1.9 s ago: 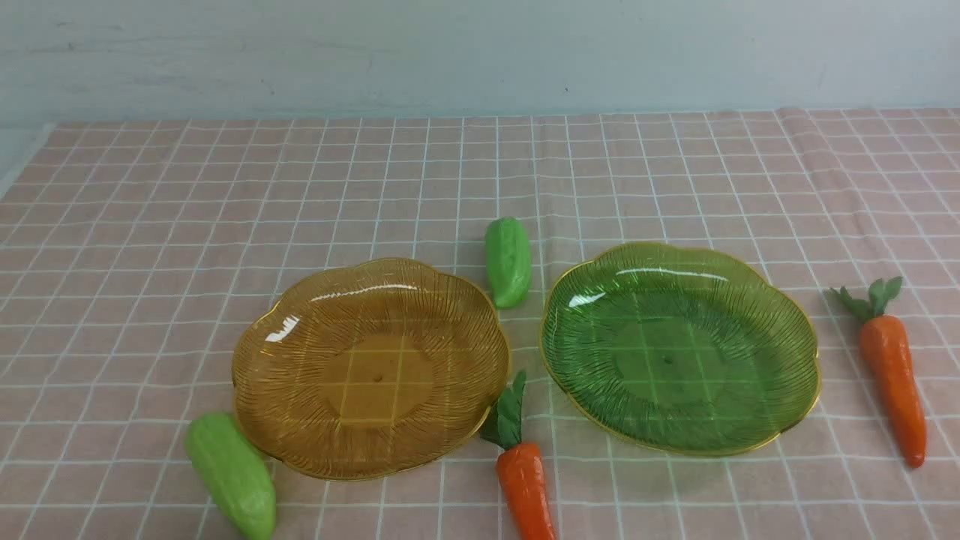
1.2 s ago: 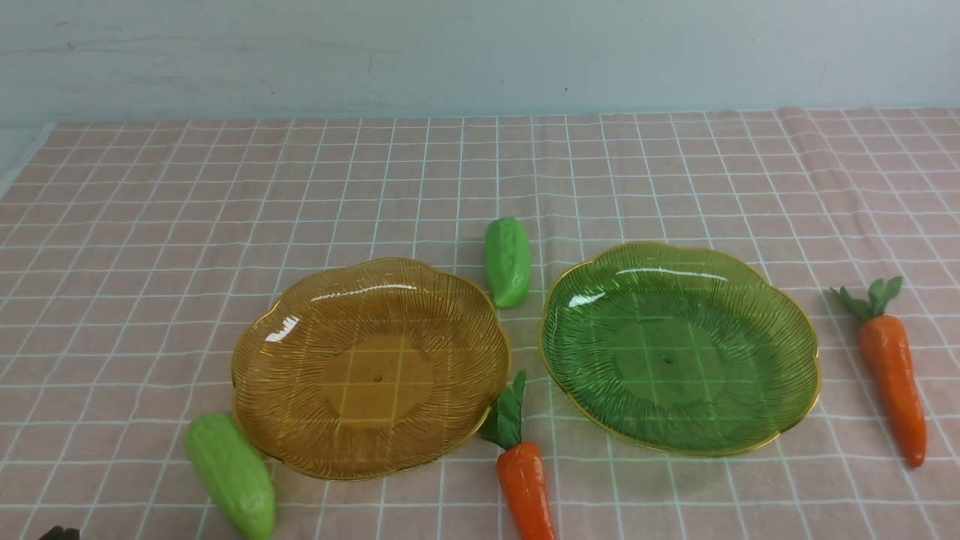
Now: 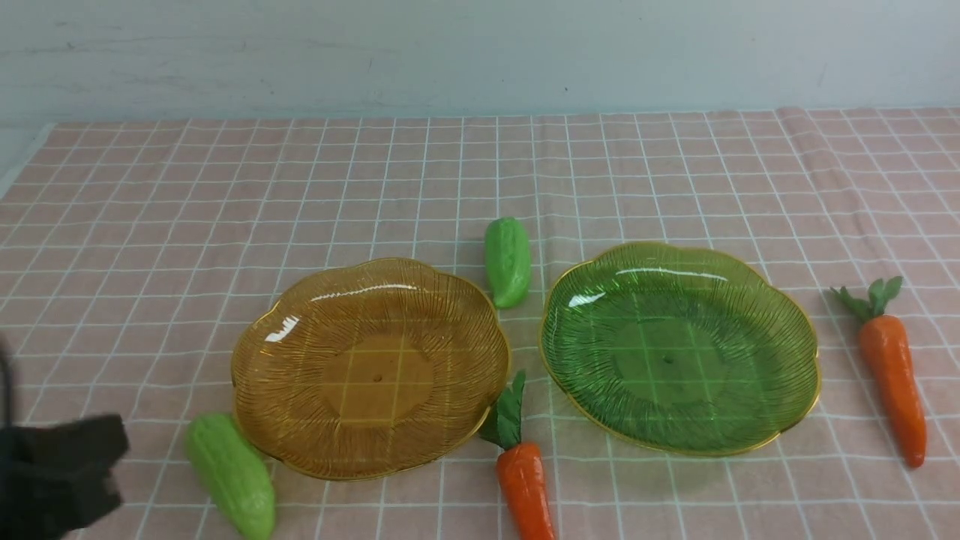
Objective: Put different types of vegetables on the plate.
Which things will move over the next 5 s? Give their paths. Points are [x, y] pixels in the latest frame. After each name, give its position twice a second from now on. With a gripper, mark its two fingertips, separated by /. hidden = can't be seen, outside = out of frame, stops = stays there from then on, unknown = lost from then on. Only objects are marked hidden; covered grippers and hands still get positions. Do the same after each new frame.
green cucumber: [233, 474] [233, 474] [233, 474] [233, 474] [225, 468] [201, 419] [217, 288] [345, 357] [354, 372] [362, 386] [366, 391]
orange carrot: [890, 366] [890, 366] [890, 366] [890, 366] [890, 366] [890, 366] [890, 366] [882, 360] [829, 314] [776, 267] [720, 294]
robot's left gripper: [109, 415]/[109, 415] [227, 514]/[227, 514] [208, 478]/[255, 474] [205, 517]/[282, 508] [226, 509]/[257, 501] [182, 409]/[216, 406] [329, 380]/[358, 387] [332, 377]/[385, 387] [410, 219]/[411, 220] [497, 220]/[541, 229] [500, 254]/[545, 265]
robot's right gripper: outside outside outside outside outside outside [956, 354]/outside [878, 394]/[934, 406] [825, 248]/[852, 255] [690, 337]/[735, 345] [692, 319]/[746, 328]

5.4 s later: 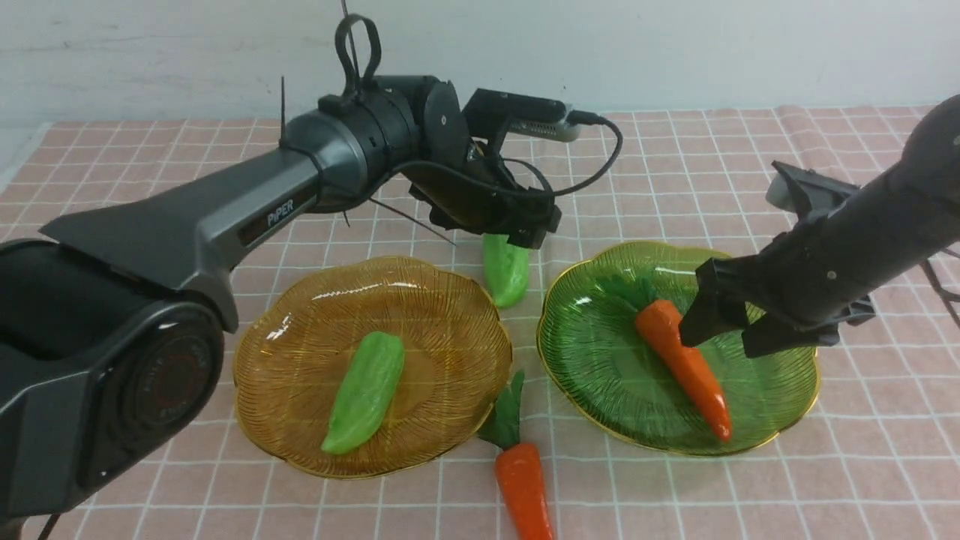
green cucumber: [507, 261] [450, 220] [393, 180] [344, 165] [323, 254] [302, 344] [296, 377] stops
orange carrot: [519, 467] [519, 467] [519, 467] [528, 456] [576, 401] [623, 347] [633, 338] [622, 353] stops
robot's left gripper: [516, 159]/[546, 165] [360, 130]/[395, 140] [306, 292]/[342, 299] [289, 330]/[325, 335] [254, 334]/[322, 348] [231, 273]/[232, 273] [39, 284]/[39, 284] outside outside outside outside
robot's right gripper: [709, 290]/[759, 292] [569, 463]/[622, 433] outside/[568, 515] [569, 532]/[594, 514] [646, 358]/[674, 349] [624, 346]/[669, 338] [857, 87]/[859, 86] outside outside outside outside

